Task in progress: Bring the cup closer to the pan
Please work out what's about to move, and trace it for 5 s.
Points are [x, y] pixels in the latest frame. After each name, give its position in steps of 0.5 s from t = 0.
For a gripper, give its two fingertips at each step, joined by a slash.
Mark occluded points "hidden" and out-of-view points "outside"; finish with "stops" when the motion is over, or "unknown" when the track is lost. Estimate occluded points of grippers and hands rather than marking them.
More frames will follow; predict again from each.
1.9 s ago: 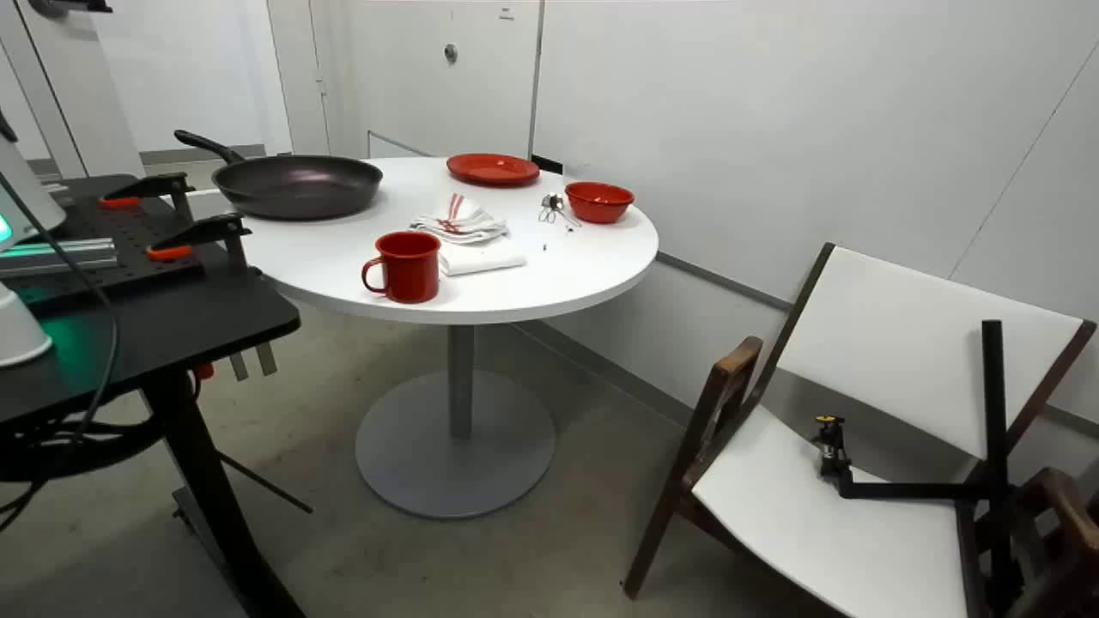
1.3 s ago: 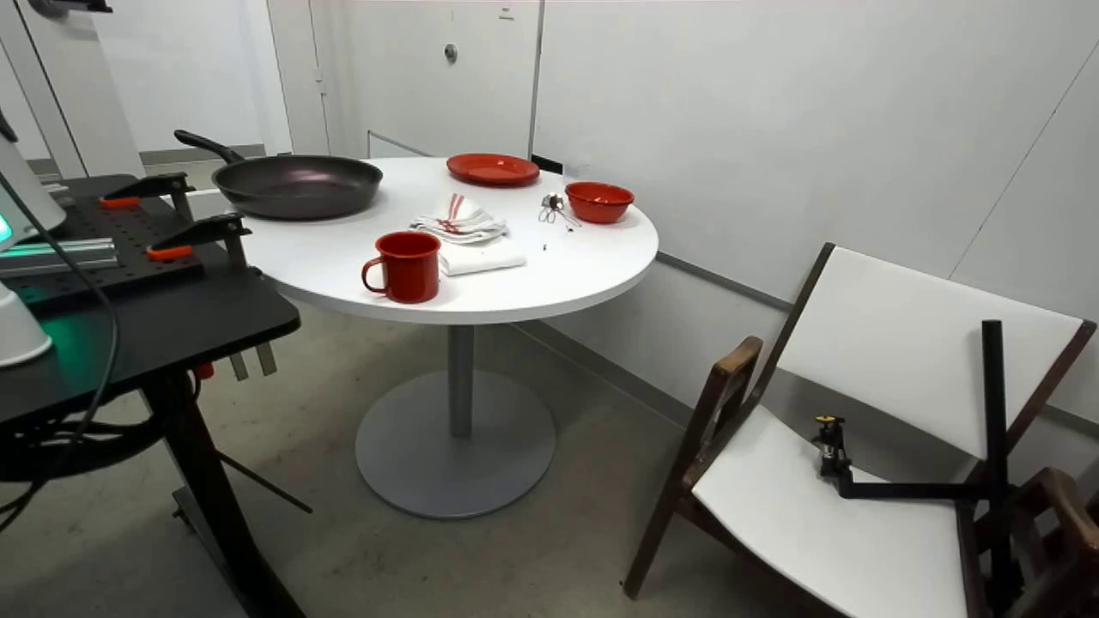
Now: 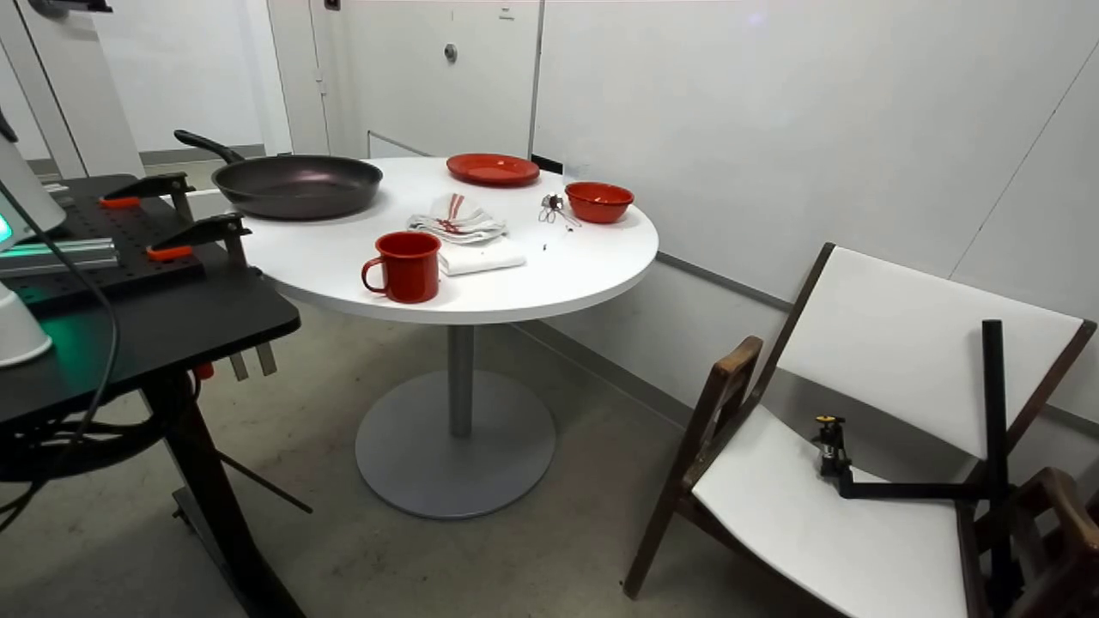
gripper: [335, 12]/[332, 2] [345, 77]/[350, 69] [355, 140]/[364, 127] [359, 185]/[368, 167] [388, 196]/[389, 178] [412, 206]/[407, 188] [411, 209]/[407, 192] [412, 227]/[411, 208] [414, 245]/[416, 227] [424, 251]/[424, 244] [427, 248]/[427, 246]

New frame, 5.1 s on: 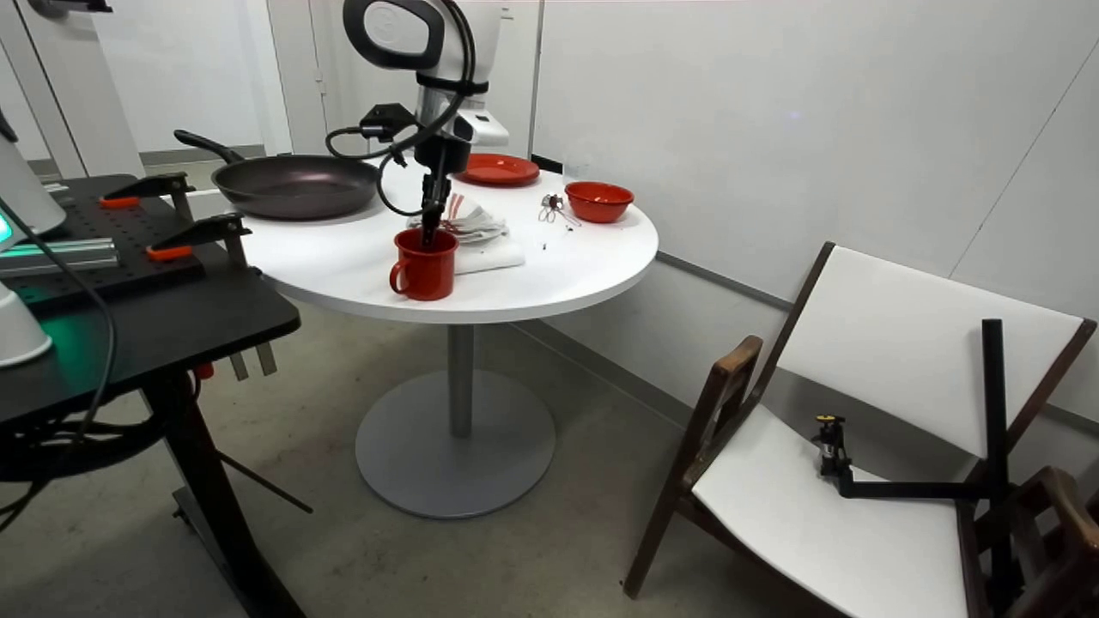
red mug: [424, 264] [416, 224] [405, 156] [405, 108] [403, 114] [400, 124] [392, 136] [399, 139] [405, 141] [413, 139] [417, 144]
gripper: [427, 247]/[427, 246] [418, 210]/[418, 209] [402, 149]/[402, 149] [397, 104]/[396, 105] [408, 98]/[406, 98] [397, 114]/[395, 114] [376, 129]/[374, 129] [386, 135]/[383, 135] [388, 135]/[385, 135] [395, 133]/[392, 133] [403, 136]/[400, 136]

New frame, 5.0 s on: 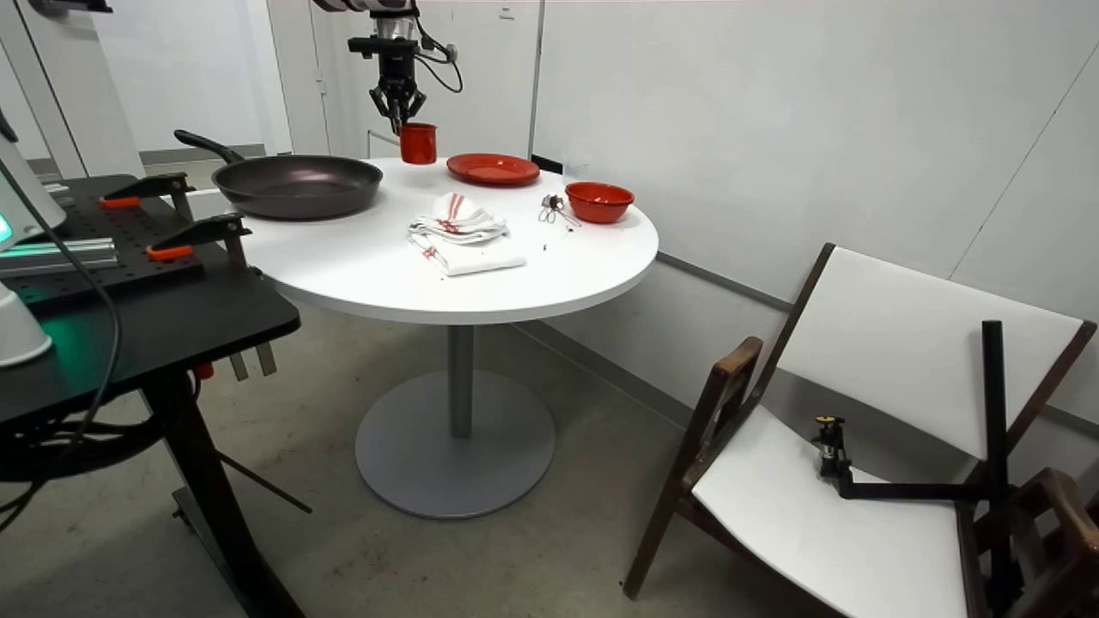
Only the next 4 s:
red mug: [417, 144] [412, 162] [414, 170] stops
gripper: [403, 136]/[400, 136] [399, 153]/[396, 153] [401, 159]/[398, 159] [402, 161]/[399, 160] [412, 162]/[392, 158] [420, 156]/[387, 149] [423, 136]/[390, 130] [444, 116]/[414, 109] [462, 133]/[439, 123]

